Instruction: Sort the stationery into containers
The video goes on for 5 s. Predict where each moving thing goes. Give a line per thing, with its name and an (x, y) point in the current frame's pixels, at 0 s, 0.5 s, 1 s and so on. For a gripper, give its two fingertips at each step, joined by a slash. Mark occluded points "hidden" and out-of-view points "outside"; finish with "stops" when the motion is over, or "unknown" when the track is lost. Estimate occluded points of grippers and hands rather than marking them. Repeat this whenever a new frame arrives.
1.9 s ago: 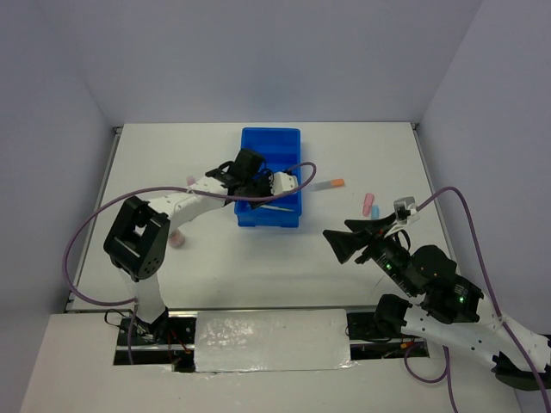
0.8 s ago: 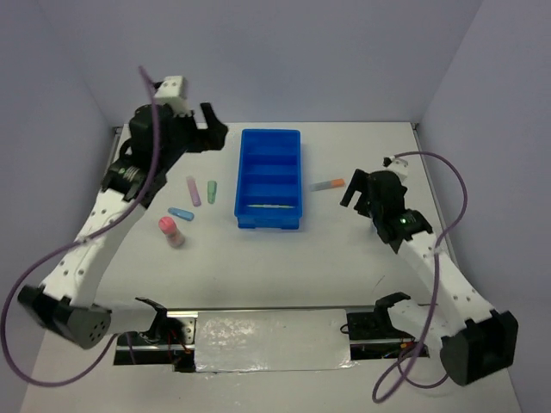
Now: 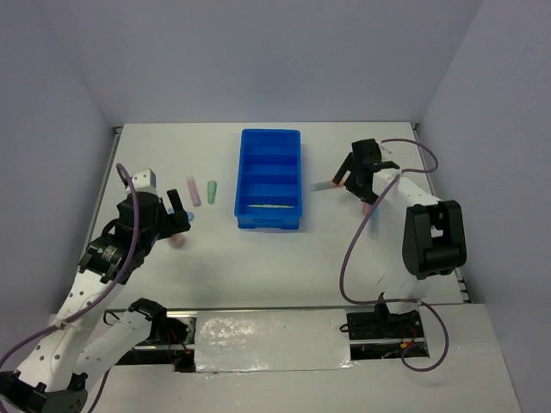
orange-capped highlighter: (327, 184) (327, 184) (327, 185) (314, 170) (278, 150) (276, 170) (273, 185) stops
robot's left gripper: (154, 221)/(185, 214) (158, 220)/(189, 214) (161, 220)/(191, 215) (161, 219)/(191, 215) (158, 219)/(189, 214) (159, 219)/(190, 214) (161, 219)/(192, 215) (157, 219)/(188, 213) (139, 221)/(171, 212) (145, 221)/(177, 213) (146, 219)/(178, 211)
robot's right gripper: (340, 185)/(362, 199) (331, 167)/(349, 180) (330, 186)/(337, 190) (329, 172)/(335, 175) (251, 150)/(254, 144) (266, 179)/(266, 173) (266, 189)/(266, 163) (277, 160)/(295, 140) (346, 158)/(372, 165) (361, 201)/(385, 209) (363, 220)/(382, 225)

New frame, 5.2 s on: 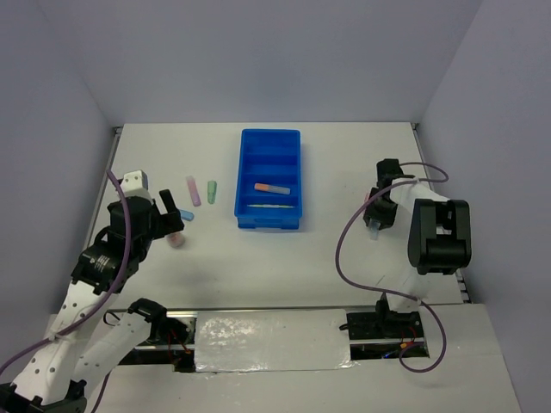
blue highlighter: (375, 222) (375, 195) (303, 170) (275, 167) (274, 183) stops
pink-purple highlighter: (194, 191) (194, 191) (194, 191) (194, 191) (194, 191) (194, 191) (194, 191) (193, 191) (191, 187) (208, 177) (261, 164)
robot's left gripper: (146, 218)/(178, 211) (146, 218)/(178, 211) (144, 216)/(176, 209) (146, 214)/(177, 207) (142, 202)/(173, 193) (159, 151)/(188, 138) (175, 172)/(199, 162) (182, 196)/(201, 188) (184, 195)/(192, 191) (193, 142)/(198, 140) (277, 147)/(279, 152)
robot's right gripper: (368, 225)/(379, 228) (374, 205)/(379, 206) (275, 153)/(277, 149) (277, 171)/(277, 167) (272, 182)/(275, 162) (272, 166)/(287, 141) (291, 193)/(315, 177) (295, 199)/(318, 183) (296, 199)/(320, 183) (299, 200)/(323, 183) (306, 204)/(330, 186)

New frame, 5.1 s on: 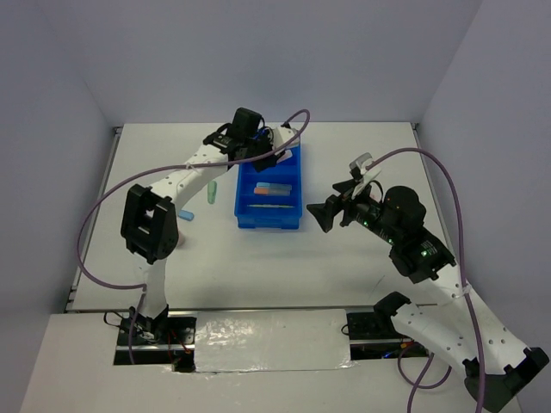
pink-purple highlighter: (276, 161) (278, 172) (276, 189) stops
short pink marker: (368, 204) (368, 204) (368, 204) hidden (367, 205) (365, 207) (355, 194) (308, 167) (269, 149) (266, 155) (269, 160)
robot's left gripper: (273, 159)/(275, 164) (274, 172)/(275, 177) (269, 161)/(275, 184) (233, 116)/(258, 133) (141, 201)/(173, 192) (146, 220)/(178, 214) (147, 217)/(178, 211) stops
robot's right gripper: (308, 204)/(332, 186) (306, 206)/(330, 187) (306, 206)/(330, 187) (329, 183)/(357, 185) (360, 193)/(383, 203) (369, 205)/(377, 208) (353, 187)/(359, 190) (274, 136)/(279, 140) (271, 143)/(276, 147) (268, 147)/(273, 151) (273, 148)/(280, 155)

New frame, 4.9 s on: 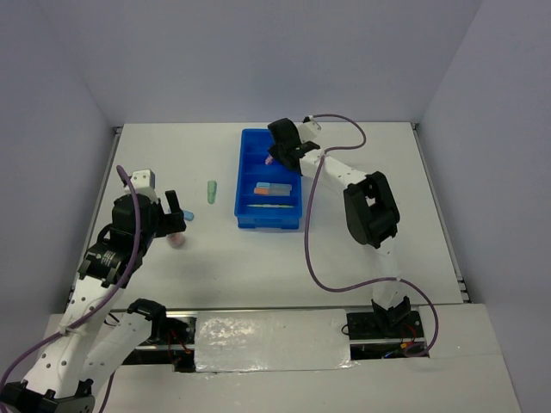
short pink marker: (271, 157) (262, 169) (258, 170) stops
short green marker: (212, 192) (212, 192) (212, 192) (212, 192) (210, 192) (208, 179) (220, 146) (259, 135) (274, 155) (275, 172) (275, 174)
robot's left gripper: (150, 216)/(181, 212) (148, 216)/(180, 211) (156, 203)/(187, 197) (192, 176)/(218, 172) (198, 189)/(217, 187) (203, 189)/(210, 189) (221, 124)/(229, 125) (259, 135)/(263, 141) (271, 151)/(275, 158) (262, 136)/(275, 155) (164, 136)/(188, 116)
robot's right gripper: (274, 149)/(280, 154) (267, 146)/(281, 158) (251, 124)/(271, 130) (275, 188)/(293, 187) (280, 201)/(298, 196) (282, 205)/(299, 198) (282, 206)/(299, 198) (289, 209)/(306, 199) (287, 211)/(303, 201) (286, 212)/(302, 202) (285, 215)/(300, 205)

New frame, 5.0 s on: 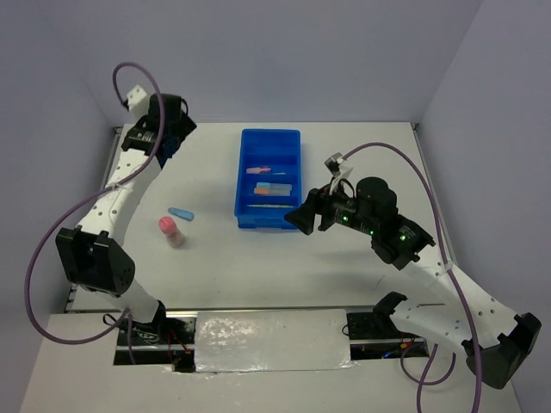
short blue marker: (181, 213) (181, 213) (181, 213) (184, 209) (203, 181) (251, 108) hidden hidden (277, 169) stops
robot's left gripper: (162, 146)/(184, 125) (167, 204)/(185, 185) (174, 212)/(190, 196) (183, 213)/(189, 207) (191, 189)/(198, 185) (255, 116)/(260, 121) (268, 147)/(272, 153) (263, 151)/(272, 167) (205, 112)/(236, 118) (149, 220)/(177, 205) (151, 235)/(177, 222)
robot's right gripper: (285, 215)/(301, 205) (285, 218)/(301, 209) (285, 218)/(301, 209) (283, 220)/(299, 211) (283, 220)/(299, 211) (285, 220)/(301, 210) (289, 222)/(306, 210) (290, 221)/(307, 209) (290, 221)/(306, 208) (281, 224)/(295, 211) (275, 221)/(288, 210)

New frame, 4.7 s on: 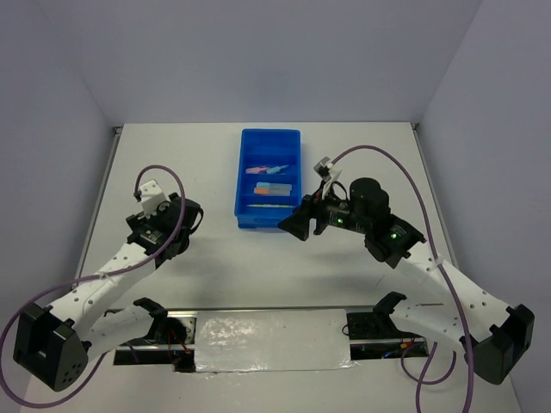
clear tube with pink cap: hidden hidden (208, 206) (216, 203) (231, 198) (244, 193) (246, 186) hidden hidden hidden hidden
robot's left gripper: (147, 230)/(174, 215) (156, 234)/(179, 223) (170, 225)/(185, 219) (216, 193)/(231, 192) (238, 199)/(249, 200) (240, 196)/(251, 196) (195, 178)/(220, 168) (141, 194)/(171, 184) (158, 221)/(190, 222) (161, 219)/(192, 221) (163, 219)/(194, 223)
robot's right gripper: (278, 223)/(292, 211) (274, 221)/(287, 211) (271, 225)/(284, 212) (248, 225)/(256, 203) (242, 218)/(247, 198) (237, 213)/(241, 198) (244, 207)/(248, 193) (261, 162)/(265, 149) (267, 154)/(269, 141) (267, 152)/(269, 140) (272, 146)/(275, 133)

